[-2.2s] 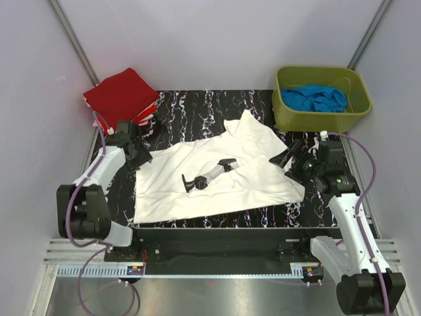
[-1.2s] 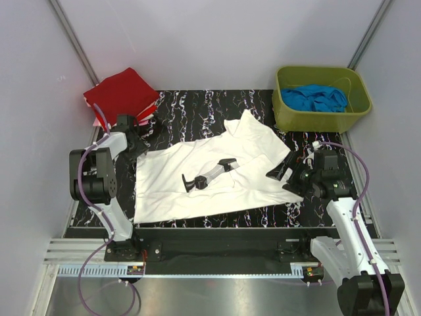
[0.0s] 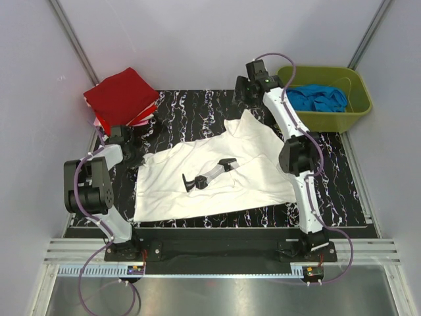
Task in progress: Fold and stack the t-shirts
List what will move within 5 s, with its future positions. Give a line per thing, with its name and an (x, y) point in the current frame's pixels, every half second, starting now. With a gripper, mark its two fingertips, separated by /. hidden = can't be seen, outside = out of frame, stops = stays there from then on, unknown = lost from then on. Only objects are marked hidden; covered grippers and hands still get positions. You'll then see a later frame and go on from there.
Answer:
white t-shirt: (218, 173) (217, 173) (217, 172) (217, 173) (217, 173) (215, 176) (213, 182) (214, 187) (211, 182) (208, 177) (205, 171)
robot's left gripper: (145, 163)/(145, 163) (148, 161)/(148, 161) (140, 166)/(140, 166) (134, 157)/(134, 157) (131, 157)/(131, 157) (125, 157)/(125, 157) (126, 168)/(126, 168) (124, 181)/(126, 179) (120, 170)/(123, 167) (167, 174)/(168, 173) (181, 182)/(182, 182)
robot's right gripper: (234, 103)/(251, 106) (235, 117)/(249, 118) (241, 115)/(242, 115) (244, 109)/(245, 109) (259, 118)/(260, 118) (261, 120)/(261, 120) (271, 143)/(271, 143) (272, 158)/(285, 161) (275, 162)/(293, 169) (254, 169)/(270, 175) (232, 134)/(247, 139)

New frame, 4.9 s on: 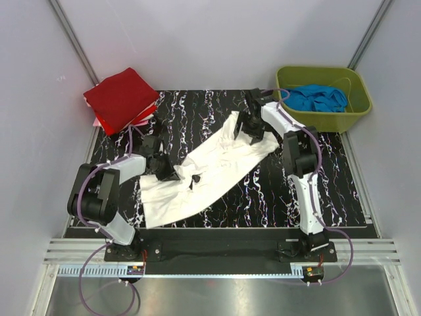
white t-shirt: (206, 172) (207, 166) (210, 161) (212, 155) (212, 155) (212, 155) (212, 155) (212, 155) (212, 159) (212, 158) (211, 146)
robot's left gripper: (179, 179)/(180, 179) (197, 214)/(199, 213) (194, 212)/(197, 210) (189, 212)/(192, 210) (181, 205)/(186, 203) (177, 208)/(184, 205) (183, 209)/(189, 205) (187, 211)/(192, 208) (192, 217)/(192, 217) (191, 211)/(191, 211) (186, 173)/(186, 173)
robot's right gripper: (235, 139)/(251, 144) (216, 114)/(227, 121) (213, 100)/(220, 108) (215, 88)/(225, 98) (233, 94)/(248, 104) (244, 209)/(259, 215) (236, 211)/(250, 215) (237, 212)/(238, 212) (240, 212)/(240, 212) (244, 211)/(244, 211) (244, 168)/(244, 168)

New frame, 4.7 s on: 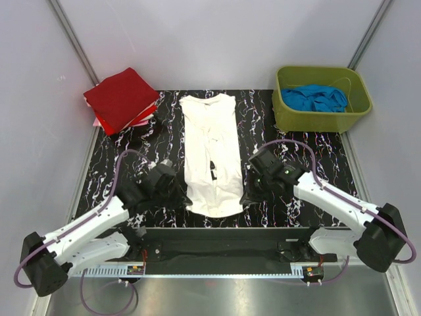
white t-shirt: (212, 156) (211, 140) (211, 138) (210, 136) (209, 134) (209, 134) (209, 134) (209, 134) (209, 134) (211, 140) (216, 163)
robot's left gripper: (191, 202)/(191, 202) (187, 163)/(187, 163) (187, 143)/(187, 143) (190, 144)/(190, 144) (184, 132)/(186, 130) (176, 138)/(192, 128) (173, 179)/(188, 171) (176, 175)/(187, 169) (183, 172)/(185, 171) (193, 178)/(193, 178) (195, 210)/(195, 210)
robot's right gripper: (242, 202)/(242, 202) (241, 158)/(241, 158) (237, 138)/(237, 138) (237, 137)/(237, 137) (233, 121)/(240, 126) (234, 126)/(243, 130) (235, 173)/(250, 179) (234, 170)/(243, 174) (234, 171)/(236, 171) (240, 178)/(240, 178) (254, 199)/(254, 199)

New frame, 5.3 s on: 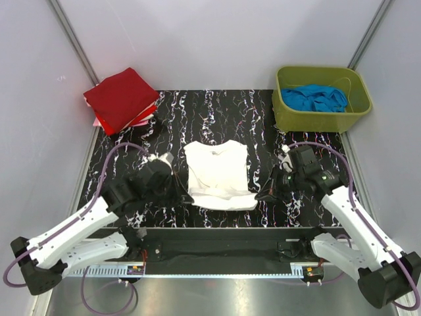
white t-shirt: (218, 176) (218, 173) (218, 171) (218, 167) (217, 163) (217, 161) (217, 161) (217, 162) (219, 163) (214, 156) (195, 132)
robot's left gripper: (192, 200)/(192, 200) (187, 182)/(187, 182) (189, 163)/(189, 163) (192, 153)/(192, 153) (192, 131)/(197, 129) (187, 131)/(195, 127) (183, 158)/(192, 154) (186, 156)/(196, 152) (201, 151)/(201, 151) (198, 144)/(198, 144) (187, 107)/(187, 107)
robot's right gripper: (256, 198)/(256, 198) (254, 178)/(254, 178) (253, 156)/(253, 156) (251, 154)/(251, 154) (240, 127)/(249, 133) (245, 132)/(255, 139) (233, 161)/(242, 165) (238, 169)/(241, 170) (239, 170)/(241, 171) (235, 166)/(250, 170) (232, 184)/(245, 188)

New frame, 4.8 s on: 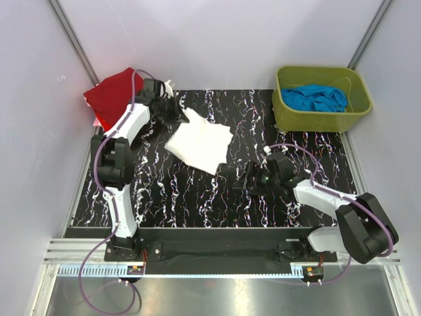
white t-shirt: (200, 142) (186, 114) (172, 89) (155, 72) (145, 73) (134, 76) (130, 85) (128, 92) stops
robot's left gripper: (189, 121)/(189, 121) (178, 94)/(178, 94) (165, 68)/(165, 68) (142, 46)/(142, 46) (131, 53)/(131, 53) (112, 55)/(112, 55) (102, 71)/(102, 71) (97, 93)/(97, 93) (93, 102)/(97, 96) (84, 117)/(95, 99) (73, 131)/(86, 111)

